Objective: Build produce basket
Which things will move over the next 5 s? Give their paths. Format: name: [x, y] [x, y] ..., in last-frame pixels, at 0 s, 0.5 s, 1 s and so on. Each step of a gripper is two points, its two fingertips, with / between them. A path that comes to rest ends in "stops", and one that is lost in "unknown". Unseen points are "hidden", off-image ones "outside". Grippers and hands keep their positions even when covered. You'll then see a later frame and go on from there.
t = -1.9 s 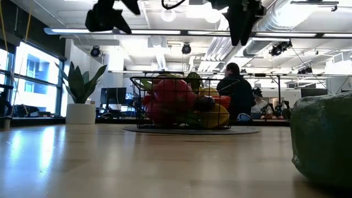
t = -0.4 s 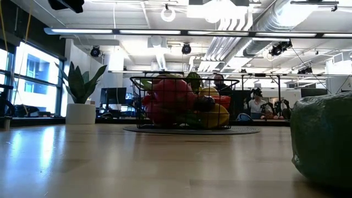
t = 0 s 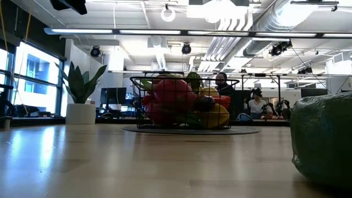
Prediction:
red chili pepper: hidden hidden hidden hidden hidden hidden hidden hidden hidden [327, 57] [258, 60]
robot's left gripper: [89, 19]/[86, 3] [88, 19]/[86, 2] [89, 19]/[90, 3] [90, 21]/[99, 5] [89, 21]/[99, 5] [89, 21]/[99, 6] [89, 21]/[99, 6] [89, 21]/[98, 5] [91, 21]/[97, 5] [95, 21]/[95, 7] [101, 20]/[100, 9]
robot's right gripper: outside outside outside outside outside outside outside outside outside outside [262, 73]/[265, 77]

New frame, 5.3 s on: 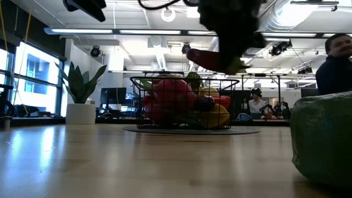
red chili pepper: [217, 61] [209, 67] [207, 79] [210, 93] stops
robot's left gripper: [106, 23]/[106, 14] [118, 36]/[122, 31] [125, 44]/[131, 40] [125, 45]/[132, 42] [125, 46]/[131, 40] [115, 41]/[119, 34] [107, 34]/[109, 25] [96, 25]/[95, 12] [89, 22]/[89, 7] [77, 17]/outside [72, 13]/outside
robot's right gripper: [223, 71]/[227, 74] [206, 67]/[209, 68] [211, 83]/[213, 84] [209, 87]/[213, 89] [206, 71]/[213, 75] [211, 53]/[222, 60] [232, 27]/[248, 39] [258, 3]/[278, 20] outside/[304, 8] outside [286, 13]/outside

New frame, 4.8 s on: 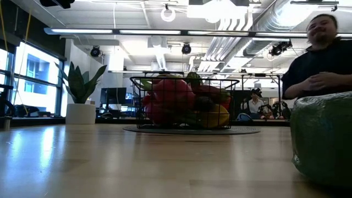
green cucumber piece: [331, 140] [331, 140] [338, 140] [316, 116] [272, 87] [222, 56] [207, 53] [215, 69] [220, 87] [222, 95] [222, 95]
robot's left gripper: [72, 13]/outside [73, 13]/outside [73, 13]/outside [75, 13]/outside [82, 14]/outside outside [121, 18]/[122, 11] [122, 27]/[125, 21] [121, 29]/[126, 24] [120, 25]/[124, 19] [104, 15]/[105, 4]
robot's right gripper: outside [297, 68]/outside [297, 155]/outside [302, 151]/outside [186, 74]/[213, 87] [186, 50]/[200, 57] [200, 56]/[208, 59] [209, 72]/[215, 74] [210, 86]/[219, 87] [208, 80]/[219, 82] [186, 27]/[196, 37]

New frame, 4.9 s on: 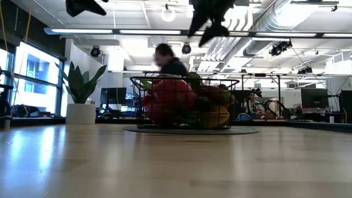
robot's left gripper: [107, 14]/[109, 3] [89, 23]/[87, 11] [76, 26]/[69, 12] [87, 35]/[79, 22] [90, 46]/[84, 37] stops
robot's right gripper: [189, 40]/[199, 48] outside outside outside outside outside/[270, 16] [279, 35]/[272, 48] [274, 52]/[271, 63] stops

